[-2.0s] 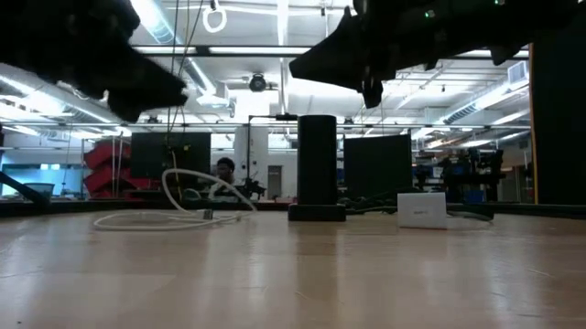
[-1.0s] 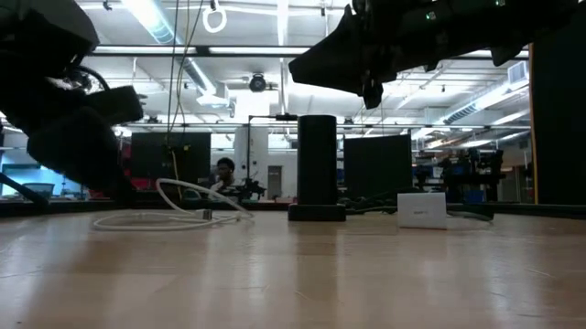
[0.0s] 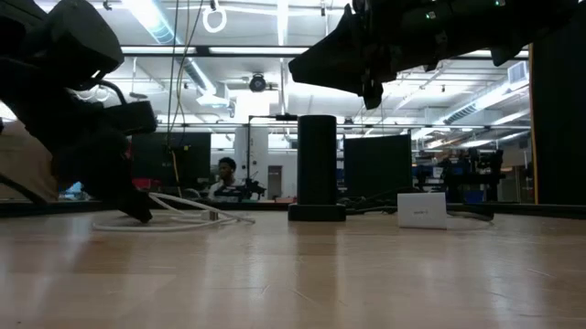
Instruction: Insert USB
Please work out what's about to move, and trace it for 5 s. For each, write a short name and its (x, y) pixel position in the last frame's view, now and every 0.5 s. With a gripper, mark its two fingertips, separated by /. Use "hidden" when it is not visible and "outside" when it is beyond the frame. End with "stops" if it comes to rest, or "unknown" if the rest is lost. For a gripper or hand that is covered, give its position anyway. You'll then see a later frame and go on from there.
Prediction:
white USB cable: (174, 215) (174, 216) (168, 216) (175, 193) (175, 174) (130, 195) (140, 165) (168, 148) (219, 175) (224, 181) (217, 181)
robot's left gripper: (146, 219)/(147, 219) (151, 213)/(153, 215) (143, 231)/(143, 232) (159, 159)/(159, 159) (164, 108)/(164, 108) (92, 111)/(92, 111) (116, 64)/(116, 64) (201, 35)/(201, 35) (231, 78)/(231, 78) (222, 94)/(222, 94) (216, 100)/(216, 100)
robot's right gripper: (290, 69)/(292, 75) (290, 69)/(292, 75) (289, 66)/(292, 72) (289, 56)/(291, 62) (288, 50)/(290, 58) (288, 32)/(290, 40) (288, 22)/(290, 31) (291, 44)/(293, 53) (288, 69)/(295, 82) (251, 98)/(262, 109) (265, 128)/(267, 129)

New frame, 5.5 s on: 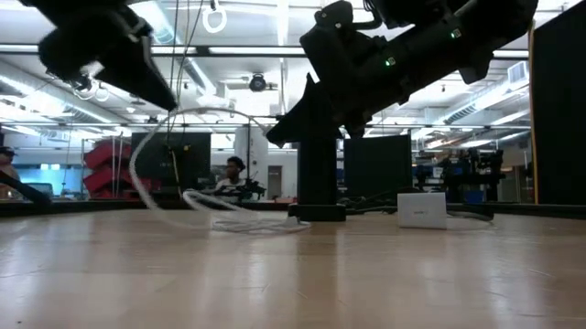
white USB cable: (211, 181) (233, 185) (229, 179) (218, 169) (187, 183) (167, 194) (179, 200) (182, 201) stops
robot's left gripper: (176, 106)/(176, 107) (207, 2)/outside (232, 111)/(231, 101) (199, 129)/(206, 132) (192, 126)/(194, 125) (234, 111)/(236, 102) (254, 119)/(252, 111) (258, 107)/(257, 102) (257, 107)/(257, 107) (258, 104)/(258, 103) (260, 100)/(260, 94)
robot's right gripper: (271, 139)/(271, 139) (270, 140)/(270, 140) (259, 117)/(259, 117) (250, 99)/(250, 99) (251, 103)/(251, 103) (251, 106)/(251, 106) (251, 107)/(251, 107) (254, 117)/(254, 117) stops

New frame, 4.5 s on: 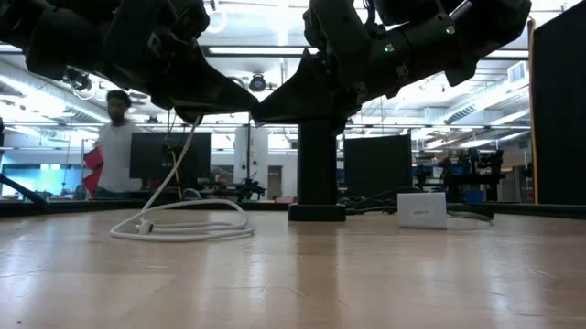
white USB cable: (181, 201) (185, 199) (186, 201) (187, 193) (197, 185) (212, 175) (183, 154) (183, 142) (204, 143) (224, 144) (234, 141)
robot's left gripper: (258, 104)/(258, 103) (260, 100)/(260, 94) (263, 110)/(262, 106) (263, 106)/(263, 105) (268, 96)/(268, 96) (277, 64)/(277, 64) outside outside outside outside outside
robot's right gripper: (254, 116)/(254, 116) (253, 115)/(253, 115) (254, 118)/(254, 118) (255, 120)/(255, 120) (262, 132)/(264, 135) (325, 143)/(330, 149) (296, 92)/(305, 106) (258, 65)/(266, 78) (259, 76)/(263, 93) (262, 79)/(264, 93) (261, 78)/(261, 79)

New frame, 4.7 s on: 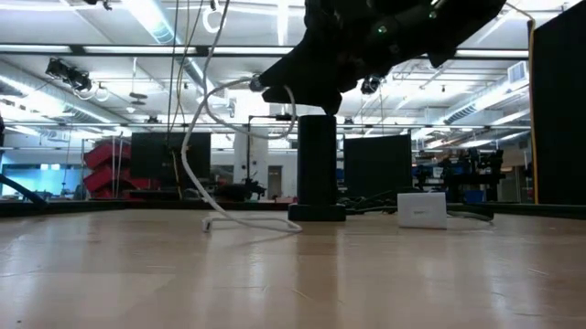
white USB cable: (233, 144) (235, 139) (246, 139) (257, 129) (263, 68) (277, 56) (247, 103) (201, 133) (188, 163) (194, 166) (197, 164)
black power strip tower: (317, 169) (317, 169) (317, 169) (317, 169) (317, 169) (312, 169) (305, 169) stops
robot's left gripper: outside outside outside outside outside outside (239, 16)/(239, 16) (188, 49)/(188, 49) (182, 92)/(182, 92) (195, 92)/(195, 92) (198, 85)/(198, 85)
robot's right gripper: (261, 82)/(263, 95) (259, 62)/(259, 62) (260, 44)/(260, 44) (268, 81)/(268, 81) (290, 95)/(290, 95) (329, 131)/(329, 131) (328, 153)/(327, 149) (327, 133)/(325, 125) (354, 139)/(354, 135) (406, 183)/(405, 178) (426, 220)/(423, 212)

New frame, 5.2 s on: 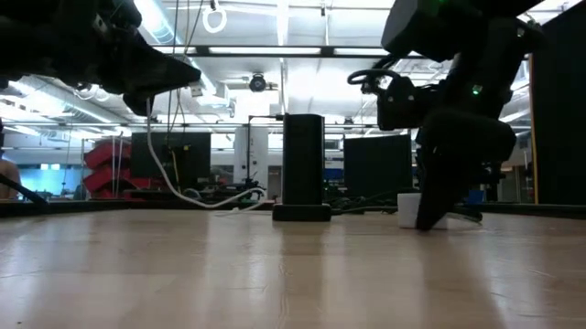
white USB cable: (198, 163) (200, 158) (201, 154) (207, 155) (215, 154) stops
white USB wall charger: (422, 210) (358, 123) (305, 51) (302, 52) (302, 59) (302, 54) (303, 50) (302, 45) (301, 50) (302, 52) (303, 55)
robot's left gripper: (199, 76)/(199, 76) (200, 67)/(200, 67) outside outside (286, 8)/(286, 8) (288, 12)/(288, 12) (288, 9)/(288, 9) (288, 2)/(288, 2) (291, 6)/(291, 6) (291, 17)/(291, 17) (291, 24)/(291, 24)
robot's right gripper: (419, 232)/(418, 227) (390, 220)/(390, 218) (293, 46)/(293, 51) (287, 57)/(286, 62) (287, 56)/(285, 61) (287, 56)/(286, 60) (287, 50)/(285, 55) (287, 39)/(285, 46) (285, 47)/(284, 53) stops

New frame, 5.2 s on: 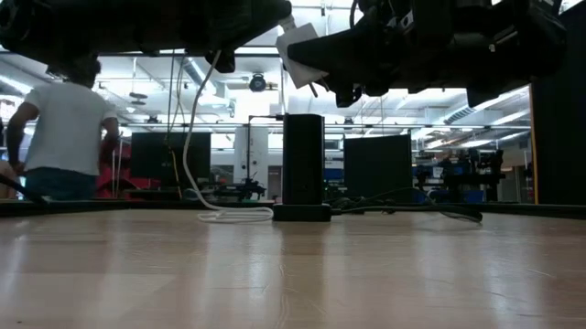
white USB wall charger: (303, 56) (296, 41) (294, 49) (294, 48) (293, 47) (293, 47) (293, 52) (292, 57) (292, 68) (292, 87) (292, 99)
robot's left gripper: (291, 25)/(291, 24) (294, 10)/(294, 10) (293, 16)/(293, 16) (280, 13)/(280, 13) (285, 18)/(285, 18) (288, 25)/(288, 25) (289, 46)/(289, 46) (288, 68)/(288, 64) (260, 63)/(260, 57) (246, 38)/(242, 33) (247, 24)/(243, 20)
robot's right gripper: (289, 47)/(286, 53) (277, 26)/(275, 32) (277, 43)/(276, 49) (277, 40)/(276, 46) (277, 42)/(275, 48) (277, 34)/(275, 40) (276, 31)/(276, 37) (275, 57)/(276, 62) (274, 43)/(275, 49) (274, 64)/(274, 71) (275, 94)/(275, 102)

